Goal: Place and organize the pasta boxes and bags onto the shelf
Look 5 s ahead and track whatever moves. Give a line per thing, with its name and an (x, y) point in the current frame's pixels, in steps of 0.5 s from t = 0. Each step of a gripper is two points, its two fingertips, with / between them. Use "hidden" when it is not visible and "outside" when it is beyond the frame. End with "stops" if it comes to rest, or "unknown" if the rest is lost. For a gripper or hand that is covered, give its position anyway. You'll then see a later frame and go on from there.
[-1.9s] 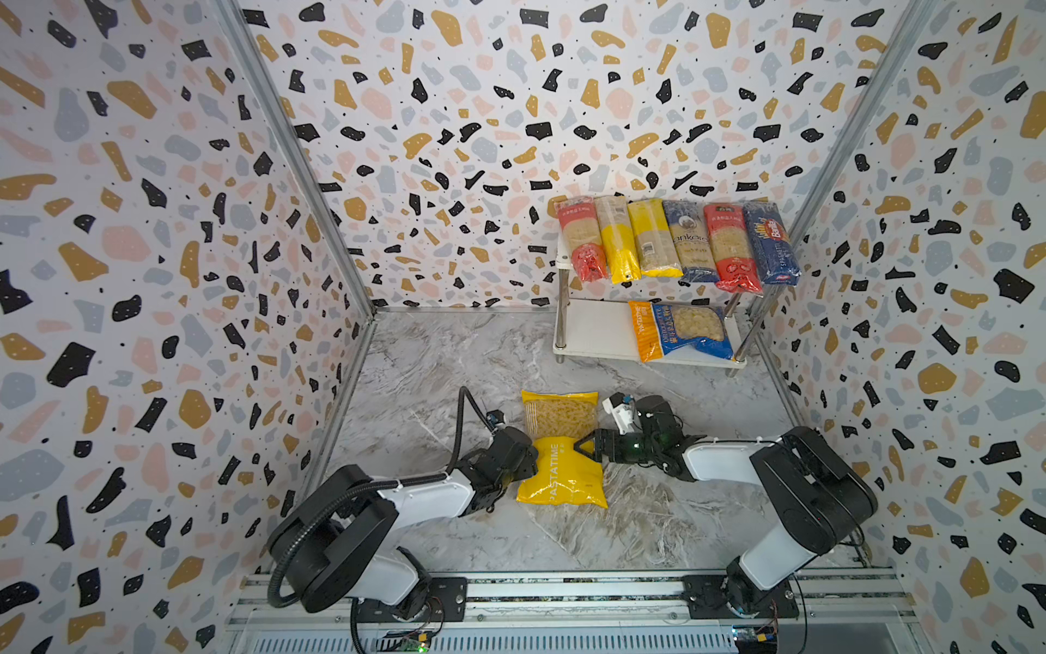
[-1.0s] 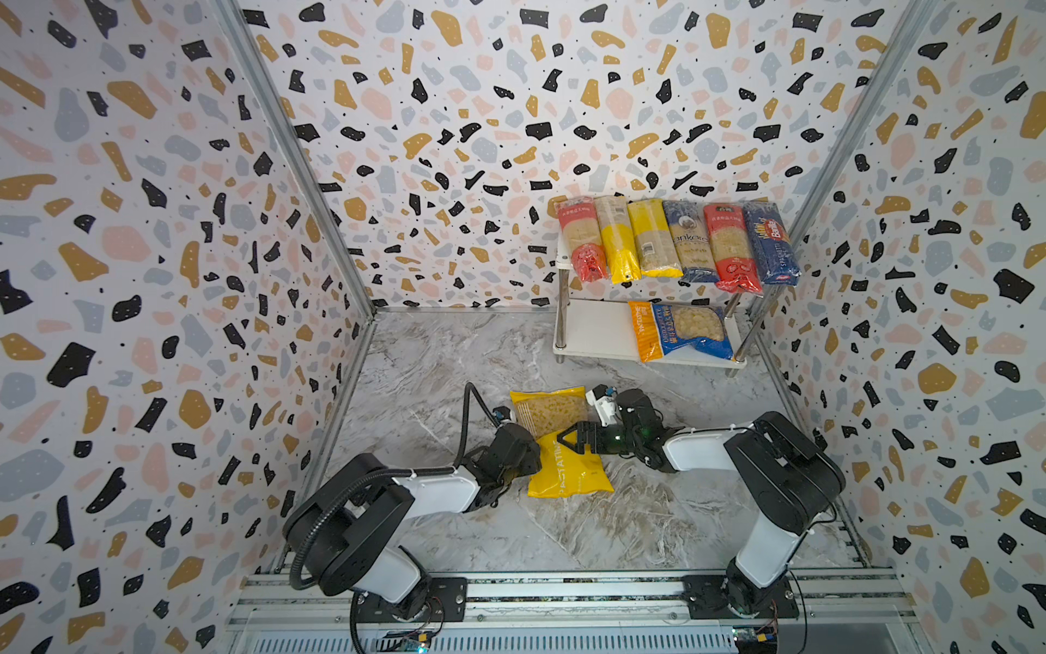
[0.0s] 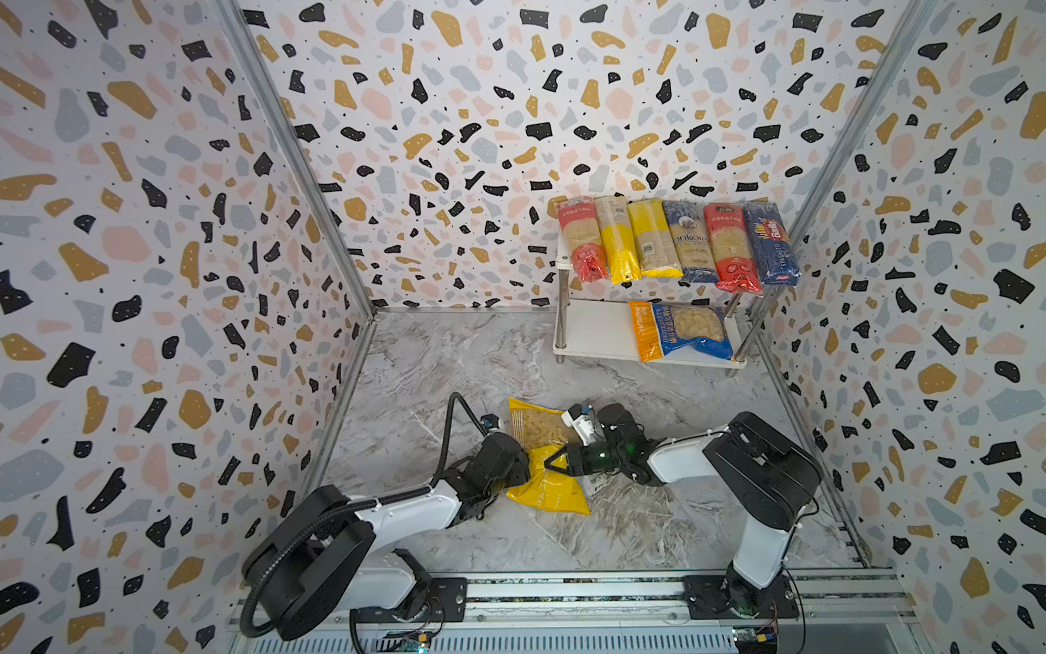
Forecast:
yellow pasta bag: (547, 456) (551, 462) (564, 463) (580, 435) (594, 386) (603, 360) (606, 351) (613, 340) (618, 321) stops
robot's left gripper: (504, 463)/(529, 458) (492, 464)/(521, 458) (476, 453)/(506, 446) (460, 447)/(503, 436) (455, 435)/(498, 425) (445, 427)/(489, 416) (438, 422)/(483, 411) stops
robot's right gripper: (544, 466)/(553, 466) (550, 471)/(554, 470) (562, 467)/(565, 467) (586, 443)/(589, 442) (601, 386)/(604, 386) (606, 351)/(610, 351) (608, 339)/(612, 339) (616, 332)/(621, 332) (625, 312)/(632, 314) (605, 298)/(612, 300) (596, 297)/(603, 300)

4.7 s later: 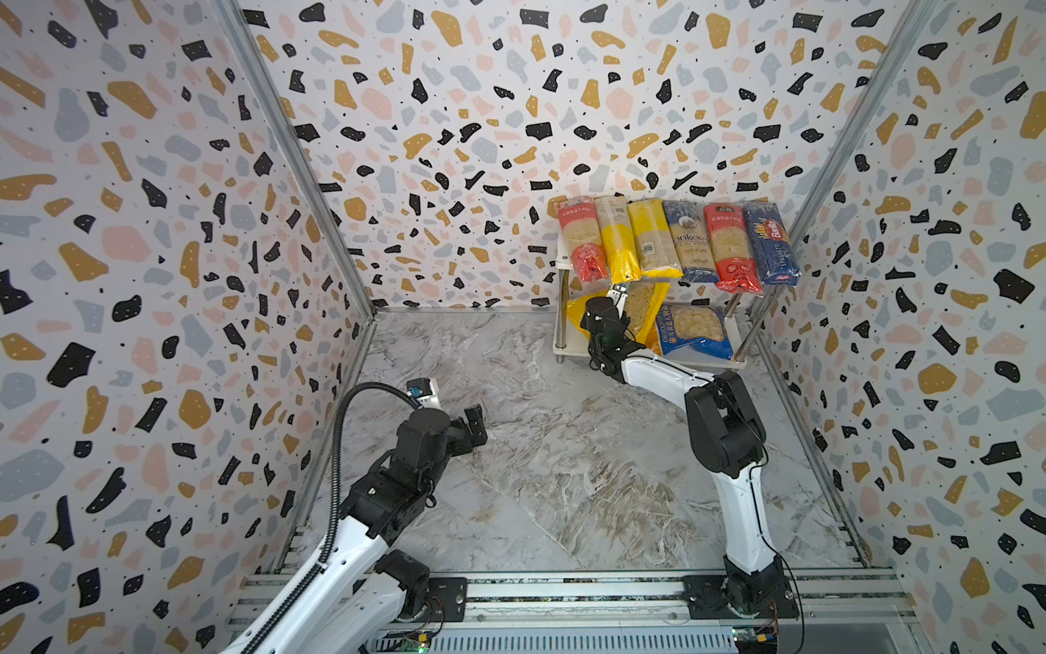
robot's right gripper: (604, 299)/(610, 302) (592, 300)/(606, 306) (597, 302)/(617, 311) (628, 331)/(651, 342) (632, 344)/(649, 356) (632, 342)/(643, 352) (627, 347)/(635, 353) (632, 348)/(633, 348) (650, 340)/(651, 341) (661, 331)/(669, 337) (635, 322)/(644, 328)

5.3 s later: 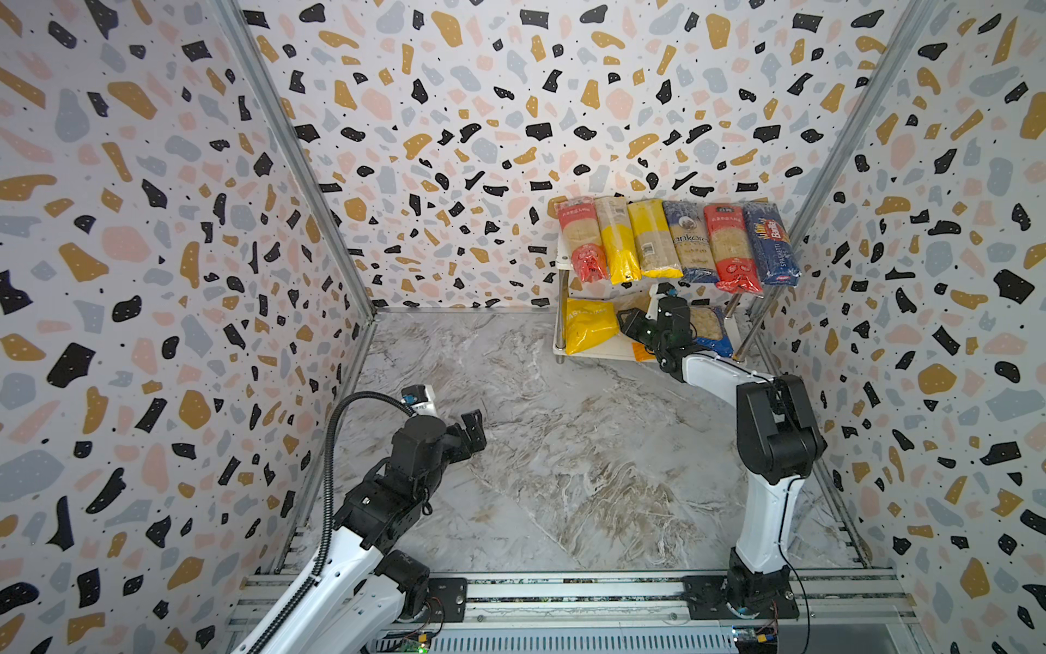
robot's left gripper: (435, 426)/(479, 413) (436, 425)/(480, 413) (433, 432)/(476, 418) (426, 406)/(471, 395) (408, 407)/(454, 398) (385, 416)/(430, 400) (382, 420)/(423, 405) (387, 414)/(430, 401) (392, 410)/(436, 399) stops
robot's right gripper: (616, 312)/(625, 317) (608, 331)/(622, 339) (626, 365)/(655, 370) (671, 410)/(714, 409) (711, 415)/(755, 428) (718, 408)/(760, 422) (686, 399)/(726, 399) stops

